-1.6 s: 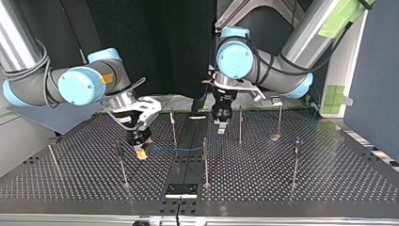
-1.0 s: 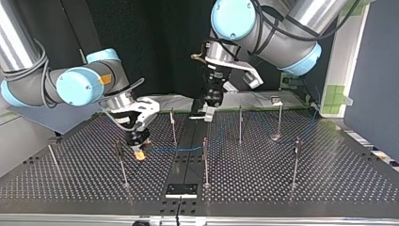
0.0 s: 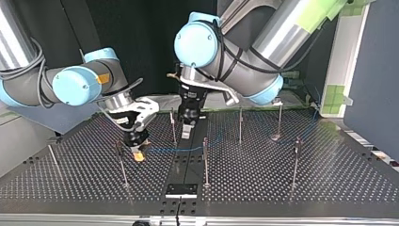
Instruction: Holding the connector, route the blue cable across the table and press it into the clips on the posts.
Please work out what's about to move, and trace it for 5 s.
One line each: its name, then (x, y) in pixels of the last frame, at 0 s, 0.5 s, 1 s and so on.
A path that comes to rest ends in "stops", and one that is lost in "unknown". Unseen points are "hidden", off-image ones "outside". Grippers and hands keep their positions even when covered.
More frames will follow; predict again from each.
blue cable with connector: (243, 125) (243, 125) (243, 125) (243, 125) (243, 125) (242, 124) (241, 120) (239, 118) (238, 116) (237, 116) (235, 118)
robot's left gripper: (186, 132) (185, 150) (182, 156) (185, 155) (185, 152) (187, 142) (188, 130) (190, 116) (192, 104) (189, 101) (186, 110)
robot's right gripper: (144, 151) (143, 151) (143, 151) (143, 151) (143, 151) (148, 140) (150, 123) (151, 110) (151, 102) (151, 103) (146, 107)

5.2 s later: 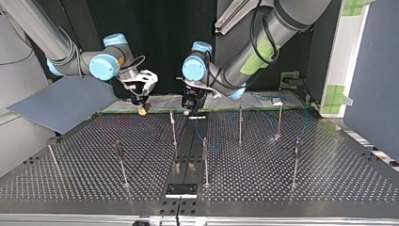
blue cable with connector: (234, 119) (232, 120) (230, 121) (228, 122) (226, 122) stops
robot's left gripper: (186, 114) (190, 127) (190, 127) (191, 122) (185, 111) (170, 102) (156, 103) (158, 107) (156, 111) (155, 121) (156, 120)
robot's right gripper: (145, 108) (139, 114) (133, 116) (131, 117) (130, 117) (126, 118) (125, 119) stops

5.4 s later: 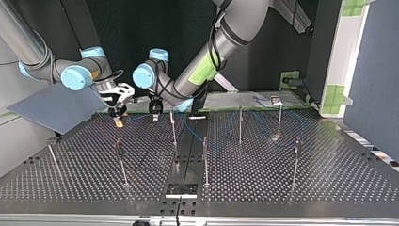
blue cable with connector: (223, 123) (222, 123) (219, 124) (215, 125) (211, 127) stops
robot's left gripper: (156, 118) (156, 119) (155, 122) (144, 121) (137, 130) (138, 143) (135, 150) (140, 156) (139, 149) (145, 142) (132, 132)
robot's right gripper: (123, 120) (123, 123) (114, 130) (106, 134) (94, 140) (94, 143) (90, 147) stops

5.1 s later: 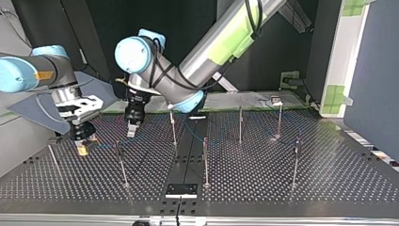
robot's left gripper: (131, 131) (141, 135) (144, 131) (152, 121) (157, 98) (169, 82) (185, 68) (201, 68) (218, 65) stops

